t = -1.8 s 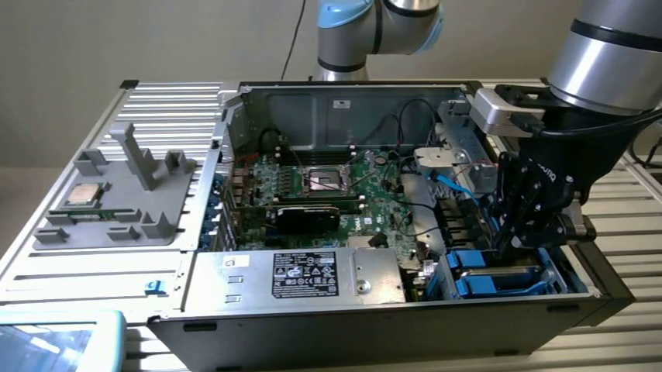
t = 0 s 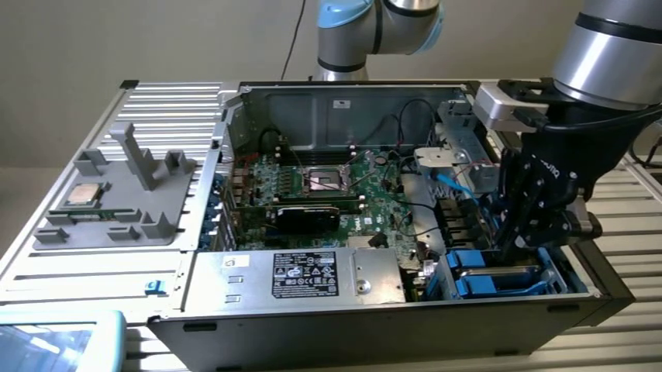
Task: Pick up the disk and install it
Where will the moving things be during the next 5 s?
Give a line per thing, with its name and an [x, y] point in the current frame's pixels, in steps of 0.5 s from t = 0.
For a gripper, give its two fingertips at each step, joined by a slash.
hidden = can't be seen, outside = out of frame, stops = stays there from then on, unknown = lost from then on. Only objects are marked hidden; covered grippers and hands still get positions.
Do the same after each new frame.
gripper: [507, 243]/[513, 253] [511, 236]/[518, 247] [519, 225]/[527, 236] [527, 216]/[535, 227] [528, 210]/[536, 221] [527, 208]/[535, 218] [527, 208]/[535, 218] [527, 208]/[535, 218] [527, 208]/[535, 218] [519, 208]/[527, 218] [509, 201]/[517, 210]

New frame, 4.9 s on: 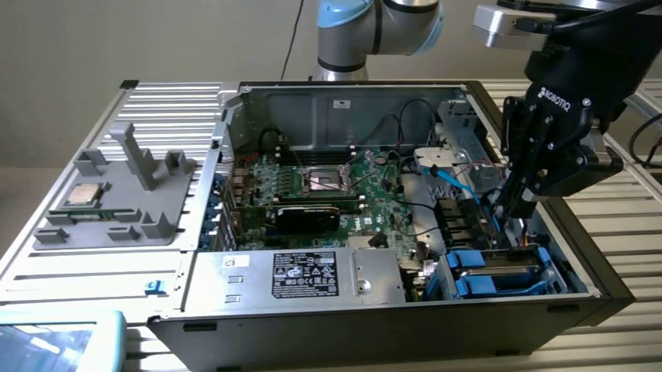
gripper: [511, 204]/[519, 213] [503, 188]/[510, 197] [500, 183]/[507, 191] [502, 184]/[508, 193] [501, 186]/[508, 194] [501, 187]/[508, 195] stops

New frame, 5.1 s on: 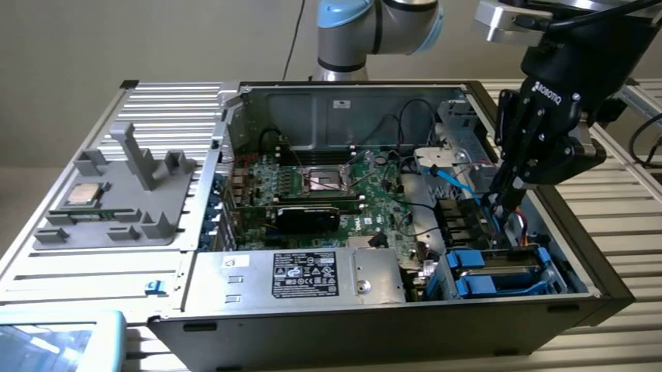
gripper: [502, 192]/[509, 201] [504, 194]/[507, 198] [504, 194]/[506, 198] [504, 194]/[506, 198] [504, 194]/[506, 198] [499, 195]/[501, 199] [499, 201]/[502, 205] [503, 216]/[505, 220] [504, 229]/[506, 233] stops

